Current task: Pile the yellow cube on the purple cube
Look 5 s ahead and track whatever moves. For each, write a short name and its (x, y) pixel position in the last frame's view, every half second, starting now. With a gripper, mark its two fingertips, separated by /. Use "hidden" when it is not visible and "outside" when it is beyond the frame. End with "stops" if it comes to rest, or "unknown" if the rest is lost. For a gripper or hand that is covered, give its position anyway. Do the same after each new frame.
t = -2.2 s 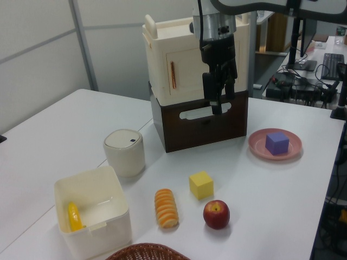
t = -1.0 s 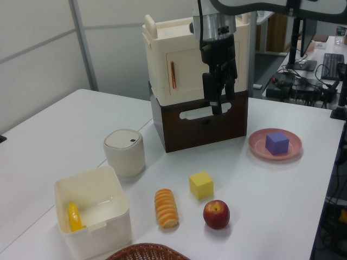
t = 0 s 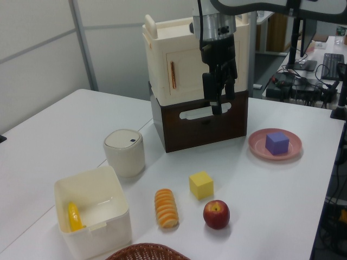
gripper: (230, 99)/(217, 113) (230, 99)/(217, 113) (230, 99)/(217, 113) (230, 99)/(217, 113) (230, 99)/(217, 113) (230, 92)/(217, 105) (231, 79)/(217, 91) (231, 75)/(217, 87) (211, 72)/(196, 84) (197, 79)/(182, 91) (194, 97)/(180, 111)

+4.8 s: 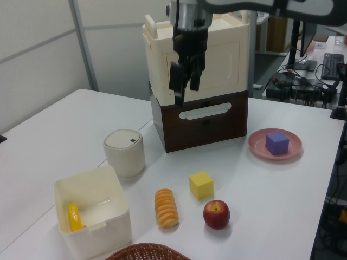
gripper: (194, 90)/(179, 104) (194, 109)/(180, 124) (195, 112)/(181, 127) (195, 111)/(183, 126) (198, 107)/(189, 122) (206, 113)/(195, 126) (207, 124)/(189, 135) (211, 141)/(190, 150) (220, 155)/(199, 164) (221, 170)/(200, 180) (214, 165)/(193, 175)

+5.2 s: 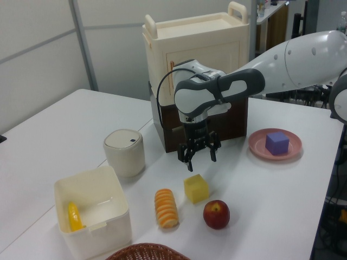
yellow cube: (196, 188) (196, 188) (196, 188) (196, 189) (196, 185) (220, 159) (247, 137) (268, 127) (279, 124) (281, 125) (281, 127)
gripper: (214, 162)/(192, 171) (209, 173)/(187, 183) (207, 179)/(186, 190) (206, 184)/(186, 195) (202, 186)/(190, 192) (225, 157)/(214, 164) (255, 133)/(246, 138) (275, 125)/(267, 130) (286, 122)/(278, 127) (287, 123)/(279, 128) (290, 120)/(277, 129)

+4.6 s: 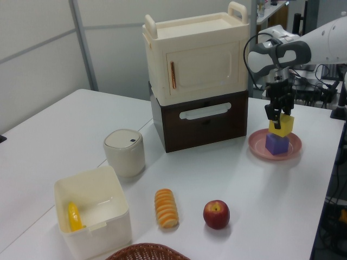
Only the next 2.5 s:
gripper: (288, 123)/(279, 129) (290, 119)/(277, 128) (290, 110)/(276, 119) (276, 99)/(261, 109) (235, 99)/(218, 110) (209, 104)/(191, 117)

